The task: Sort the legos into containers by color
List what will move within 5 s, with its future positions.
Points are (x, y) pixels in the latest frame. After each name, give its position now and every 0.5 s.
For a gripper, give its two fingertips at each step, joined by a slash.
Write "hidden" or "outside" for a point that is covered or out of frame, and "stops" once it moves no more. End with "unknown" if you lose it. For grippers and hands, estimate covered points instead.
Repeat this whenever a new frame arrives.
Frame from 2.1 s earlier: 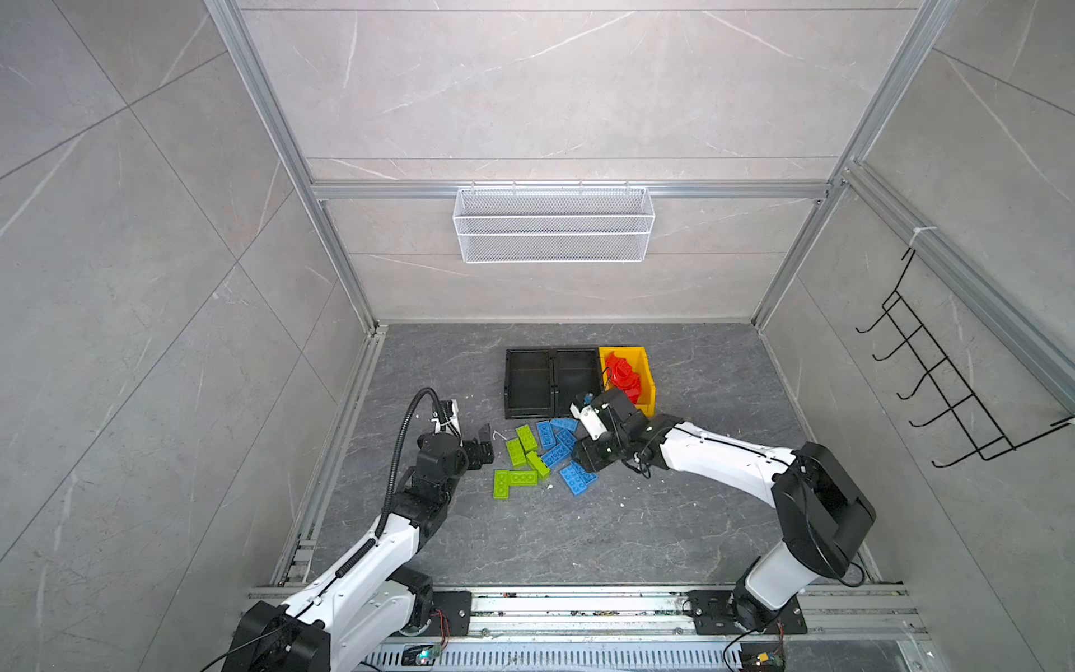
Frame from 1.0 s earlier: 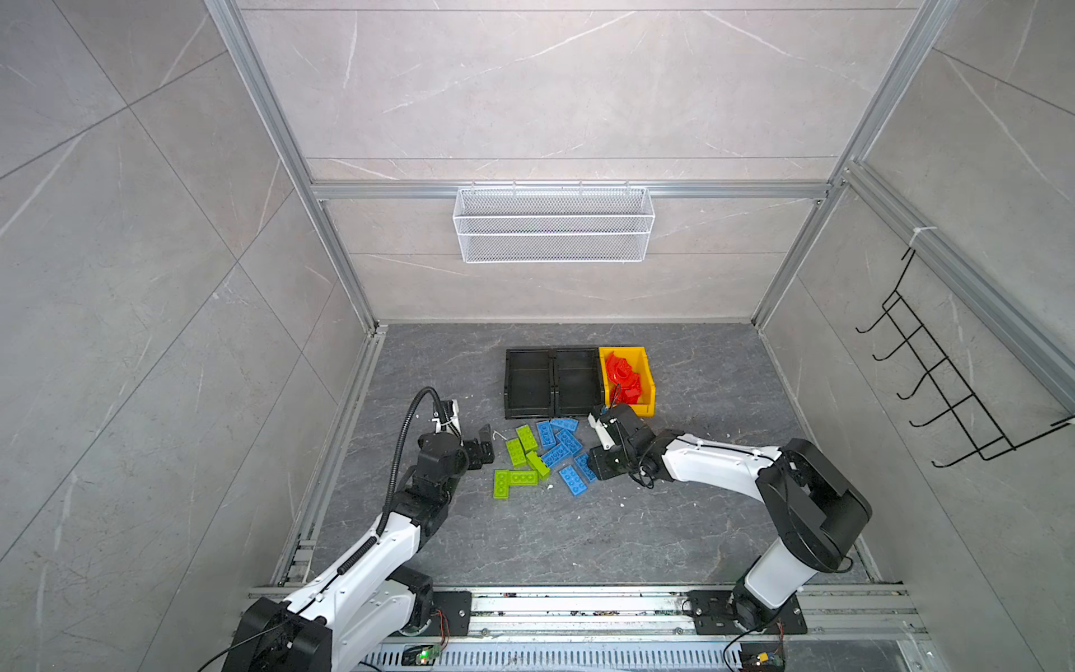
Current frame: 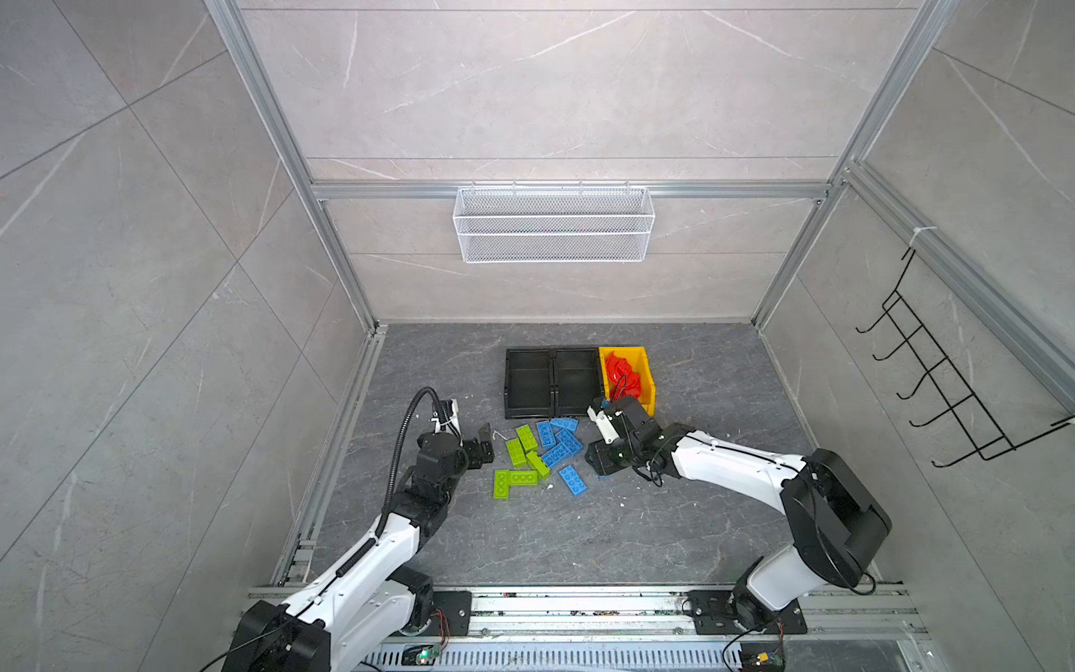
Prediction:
right gripper: (586, 455)/(598, 472) (587, 459)/(600, 478) (586, 458)/(600, 478) (577, 430)/(590, 450) (571, 386)/(582, 405) (569, 374)/(580, 393) (576, 392)/(586, 410) (568, 450)/(581, 469) (558, 473)/(573, 495) stops

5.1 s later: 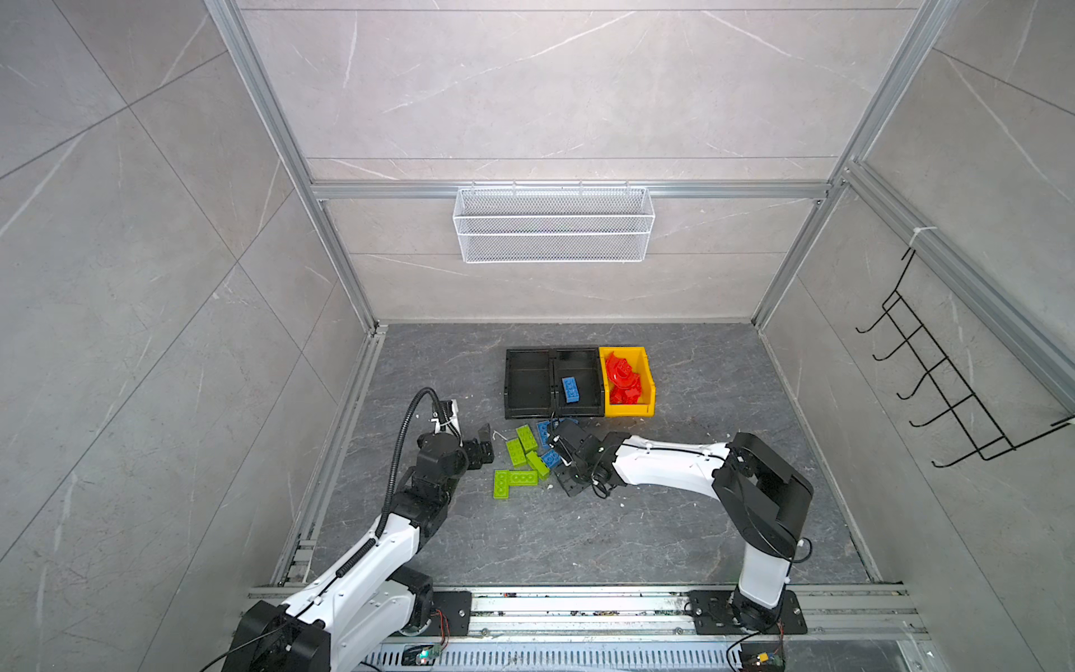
blue lego brick: (571, 477) hidden hidden hidden (580, 375) hidden hidden (584, 376) stops
right gripper: (558, 475)/(571, 496) (559, 437)/(571, 455) (570, 372)/(581, 392) (569, 366)/(579, 386) (564, 363)/(574, 383) (569, 381)/(581, 401) (568, 414)/(579, 433) (564, 433)/(574, 450) (565, 434)/(575, 451) (575, 442)/(585, 460) (586, 444)/(596, 464)

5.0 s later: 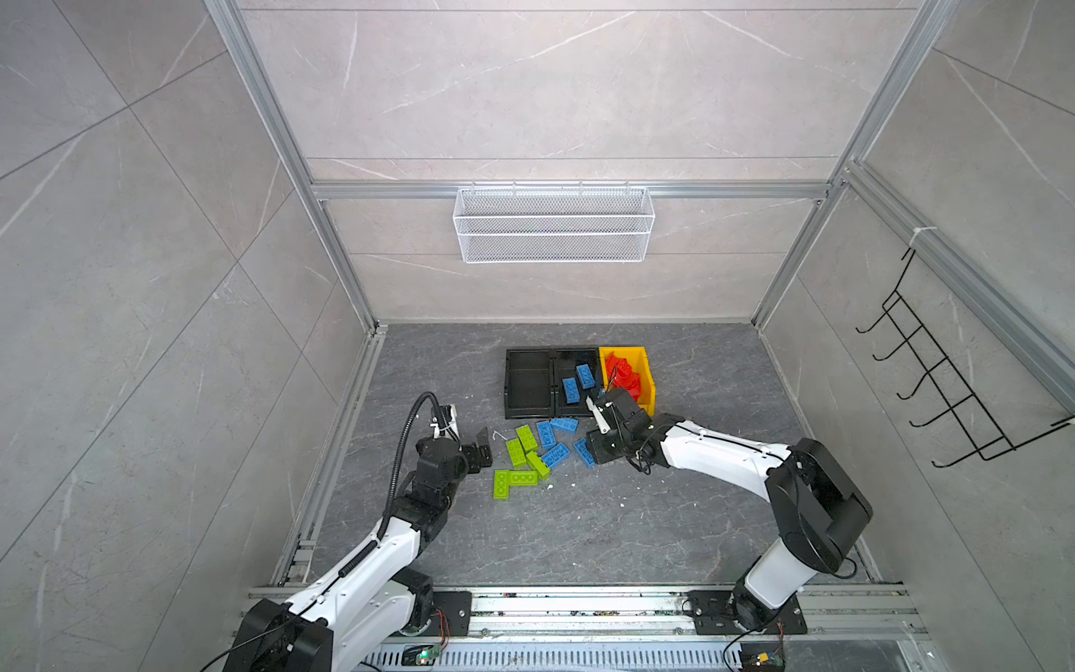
blue lego brick: (584, 454) hidden hidden (571, 428) (571, 361) (574, 374) (576, 378) stops
right gripper: (586, 444)/(596, 464) (577, 447)/(589, 467) (574, 450)/(586, 470) (568, 437)/(581, 458) (569, 376)/(581, 396) (566, 371)/(577, 391) (569, 385)/(581, 405) (556, 433)/(567, 451) (554, 443)/(566, 460) (565, 453)/(577, 472) (558, 461)/(571, 482)

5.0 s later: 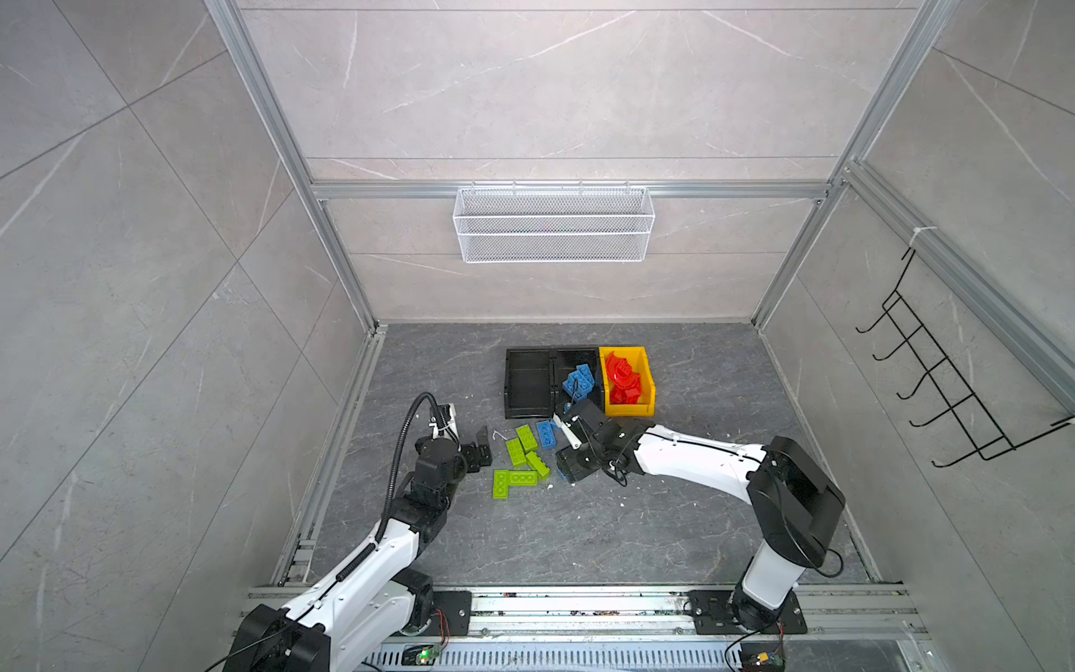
blue lego brick: hidden (564, 465) (564, 465) (564, 465) hidden hidden hidden hidden (573, 369) stops
right gripper: (558, 462)/(571, 482) (553, 465)/(566, 486) (553, 465)/(568, 487) (554, 464)/(569, 484) (554, 437)/(567, 455) (562, 394)/(574, 413) (563, 367)/(574, 387) (563, 366)/(574, 386) (561, 399)/(573, 417) (558, 426)/(570, 442) (552, 423)/(564, 440)

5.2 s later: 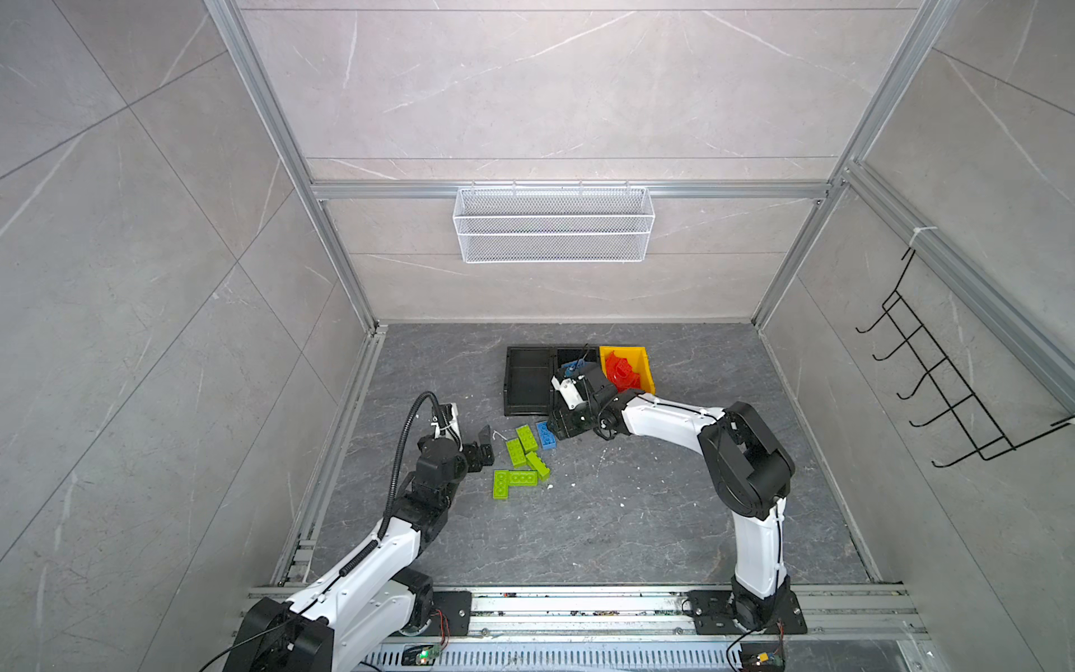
blue lego brick: hidden (566, 435) (568, 436) hidden hidden (569, 410) (571, 375) (567, 374) (564, 376) hidden hidden
right gripper: (549, 422)/(561, 438) (556, 433)/(570, 449) (564, 438)/(578, 454) (562, 439)/(577, 455) (563, 433)/(578, 450) (569, 420)/(584, 437) (571, 374)/(582, 391) (564, 366)/(574, 384) (564, 379)/(576, 398) (557, 406)/(570, 424) (539, 425)/(552, 442)

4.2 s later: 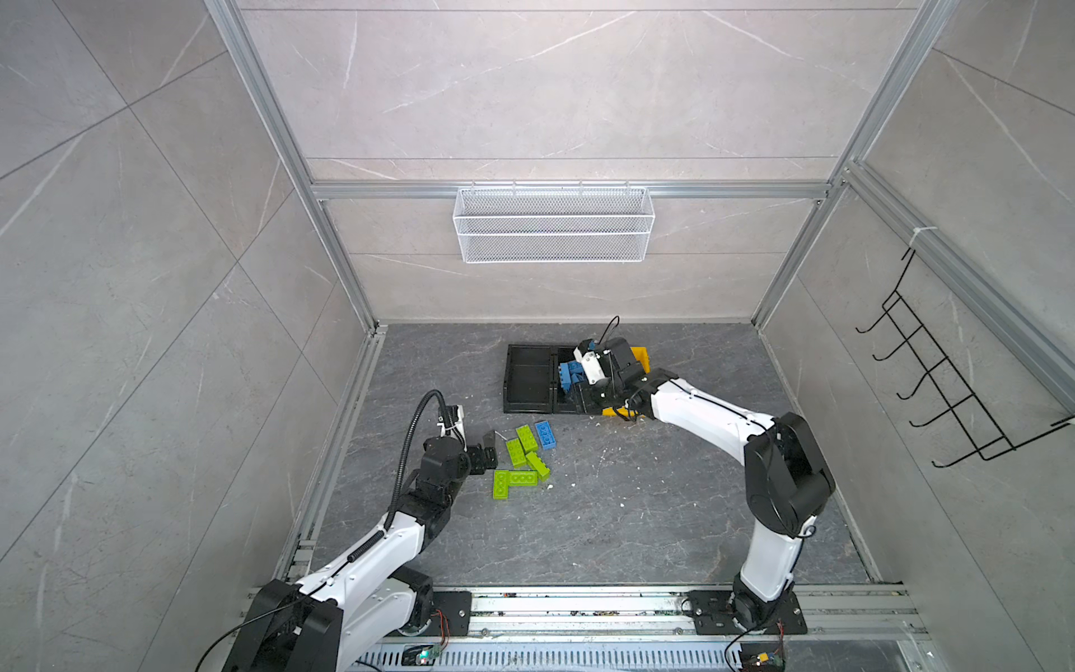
blue lego brick: (546, 435) (546, 435) (546, 435) hidden hidden (573, 388) (585, 364) (587, 378) (590, 388) stops
left gripper: (494, 430)/(497, 459) (494, 430)/(497, 459) (494, 430)/(497, 459) (494, 430)/(497, 459) (493, 429)/(496, 458) (492, 426)/(495, 455) (491, 423)/(496, 453) (493, 446)/(498, 474) (504, 464)/(505, 491) (530, 473)/(525, 498) (527, 477)/(522, 504)
right gripper: (568, 393)/(581, 412) (548, 417)/(561, 434) (538, 426)/(550, 443) (540, 429)/(552, 448) (551, 424)/(563, 444) (573, 398)/(581, 417) (585, 361)/(590, 382) (593, 364)/(604, 390) (603, 376)/(619, 408) (613, 407)/(632, 444) (613, 412)/(632, 450)

